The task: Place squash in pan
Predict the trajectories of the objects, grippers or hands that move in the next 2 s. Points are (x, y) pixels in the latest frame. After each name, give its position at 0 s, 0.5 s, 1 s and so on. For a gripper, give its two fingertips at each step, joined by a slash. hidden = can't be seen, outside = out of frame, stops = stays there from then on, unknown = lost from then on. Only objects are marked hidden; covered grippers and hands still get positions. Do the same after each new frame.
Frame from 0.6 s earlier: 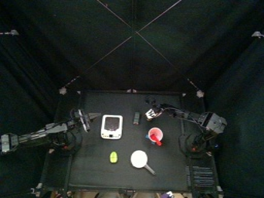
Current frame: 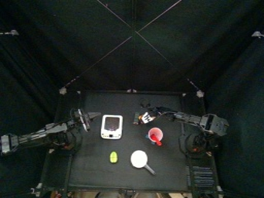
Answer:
orange squash: (141, 118) (135, 134) (137, 152) (137, 158) (137, 161)
robot's right gripper: (139, 121)/(145, 117) (132, 137)/(136, 130) (137, 158)/(139, 150) (136, 161)/(138, 153) (138, 161)/(139, 152)

